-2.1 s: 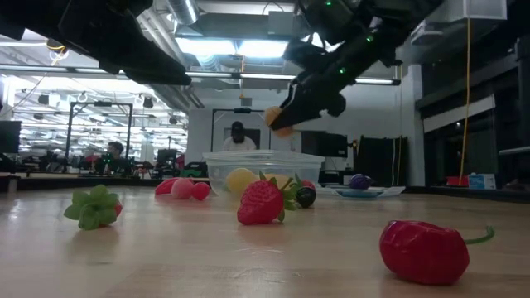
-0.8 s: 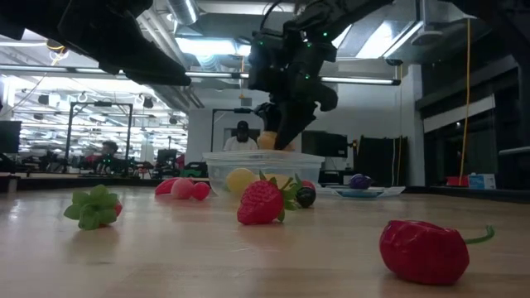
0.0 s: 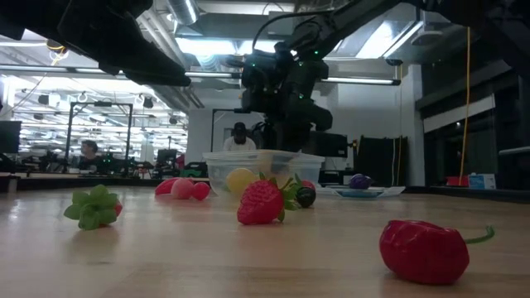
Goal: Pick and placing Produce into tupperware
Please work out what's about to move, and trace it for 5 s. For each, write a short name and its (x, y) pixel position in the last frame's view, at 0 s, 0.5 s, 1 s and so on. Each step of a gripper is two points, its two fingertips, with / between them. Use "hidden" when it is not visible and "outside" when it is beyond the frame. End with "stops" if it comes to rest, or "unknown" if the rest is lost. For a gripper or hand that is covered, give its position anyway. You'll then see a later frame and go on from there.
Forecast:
pale orange toy produce: (272, 162) (274, 173) (277, 181) stops
robot's left gripper: (190, 83)/(184, 75) (190, 83)/(184, 75) (190, 83)/(184, 75) (190, 83)/(184, 75) (190, 83)/(185, 75) (194, 81)/(191, 71) (198, 75)/(190, 58) (214, 78)/(205, 60) (233, 108)/(231, 90) (247, 86)/(253, 64) (244, 124)/(257, 103)
robot's right gripper: (274, 171)/(263, 172) (270, 169)/(261, 172) (264, 149)/(260, 151) (264, 121)/(264, 121) (288, 104)/(288, 104) (325, 68)/(325, 68) (364, 48)/(364, 48) (376, 34)/(375, 34) stops

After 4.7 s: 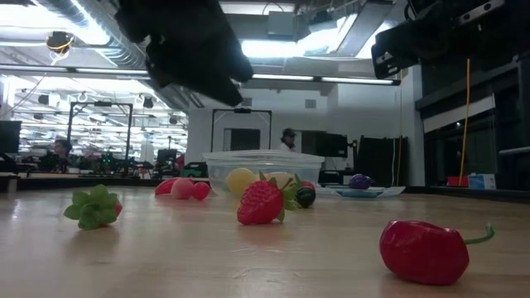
toy strawberry with green leaves: (265, 201) (265, 201) (265, 201) (265, 201) (307, 203) (321, 205) stops
robot's left gripper: (239, 103)/(247, 81) (244, 135)/(257, 117) (273, 154)/(284, 150) (256, 148)/(280, 141) (242, 196)/(264, 197) (254, 189)/(266, 194) (263, 185)/(260, 195) (259, 173)/(258, 187) (271, 177)/(269, 189) (270, 189)/(269, 196) (267, 202)/(267, 208)
robot's right gripper: (377, 37)/(376, 38) (377, 37)/(376, 38) (377, 38)/(376, 39) (378, 40)/(377, 40) (378, 40)/(377, 40) (378, 40)/(377, 40) (383, 43)/(383, 44) (384, 46)/(383, 47) (385, 49)/(384, 49) (391, 64)/(390, 64) (392, 65)/(391, 66)

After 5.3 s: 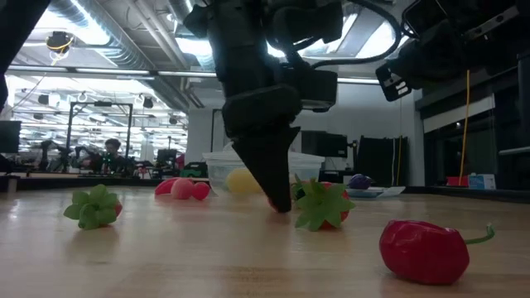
red toy cherry: (279, 199) (261, 199) (228, 197) (207, 172) (209, 100) (204, 96) (209, 98) (221, 78) (235, 78) (251, 106) (269, 134)
robot's left gripper: (281, 203)/(283, 208) (273, 205)/(274, 209) (257, 209)/(257, 210) (250, 177)/(250, 177) (241, 90)/(241, 90) (233, 83)/(233, 83) (227, 72)/(227, 72) (235, 48)/(235, 48) (247, 45)/(247, 45) (264, 74)/(264, 74) (289, 116)/(289, 116)
robot's right gripper: (392, 65)/(391, 66) (392, 66)/(391, 66) (392, 66)/(391, 66) (393, 67)/(392, 68) (402, 65)/(401, 65) (406, 57)/(405, 58) (400, 61)/(399, 62) (397, 63)/(396, 63) (395, 58)/(394, 59) (386, 64)/(385, 65) (383, 57)/(382, 57)

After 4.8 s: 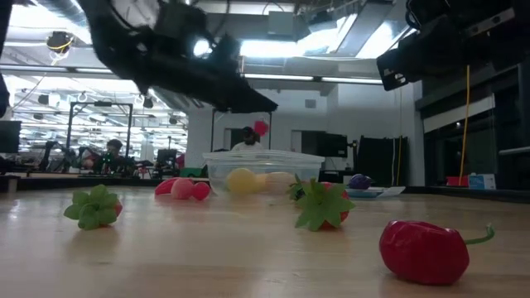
red toy cherry: (261, 127) (280, 143) (289, 155) hidden hidden hidden hidden hidden hidden hidden hidden
robot's left gripper: (277, 108)/(277, 108) (298, 125)/(298, 125) (309, 145)/(309, 145) (310, 144)/(310, 144) (310, 142)/(310, 142) (315, 121)/(315, 121) (298, 81)/(298, 80) (231, 52)/(229, 49) (220, 53)/(216, 49) (224, 58)/(222, 56) (218, 74)/(218, 73)
robot's right gripper: (384, 59)/(383, 60) (383, 57)/(382, 57) (383, 57)/(382, 57) (383, 57)/(382, 57) (383, 57)/(382, 58) (384, 59)/(383, 59) (385, 62)/(384, 62) (381, 53)/(380, 54) (370, 26)/(363, 32) (340, 82)/(323, 88) (344, 94)/(323, 96)

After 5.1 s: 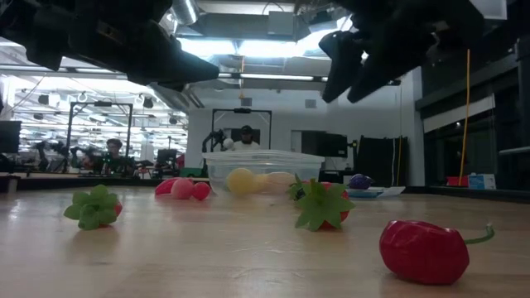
toy strawberry with green leaves: (325, 205) (325, 205) (325, 205) (325, 205) (321, 205) (326, 205) (327, 205) (325, 205) (316, 167) (306, 128) (308, 75)
robot's left gripper: (218, 74)/(218, 74) (219, 75)/(217, 74) (218, 78)/(215, 76) (218, 81)/(215, 78) (217, 82)/(215, 80) (216, 86)/(212, 83) (216, 87)/(213, 84) (216, 88)/(212, 85) (215, 88)/(212, 85) (213, 92)/(211, 90) (211, 95)/(210, 94)
robot's right gripper: (351, 100)/(326, 101) (383, 130)/(339, 126) (358, 128)/(309, 122) (360, 151)/(307, 141) (350, 193)/(304, 177) (366, 198)/(312, 183) (361, 215)/(307, 197) (349, 220)/(308, 205) (334, 216)/(307, 206) (316, 155)/(298, 153) (315, 86)/(302, 91)

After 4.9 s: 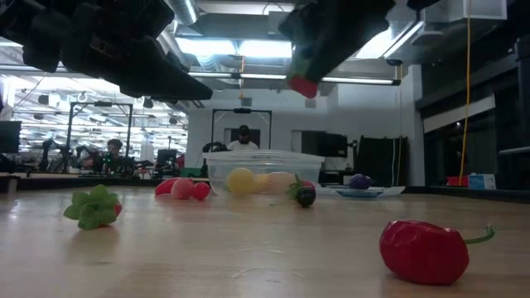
toy strawberry with green leaves: (304, 76) (322, 71) (354, 53) (380, 30) (368, 45) (342, 59) (319, 73) (293, 100) (272, 127) (267, 145) (267, 161)
robot's left gripper: (211, 96)/(210, 95) (223, 55)/(223, 55) (227, 39)/(227, 38) (232, 44)/(232, 43) (233, 46)/(232, 43) (236, 52)/(234, 49) (237, 57)/(235, 53) stops
robot's right gripper: (309, 80)/(295, 85) (324, 70)/(313, 76) (355, 51)/(342, 59) (391, 19)/(372, 30) (362, 44)/(354, 52) (348, 52)/(342, 59) (311, 73)/(310, 76) (297, 104)/(294, 106) (271, 129)/(266, 132) (270, 144)/(263, 148) (266, 162)/(261, 165)

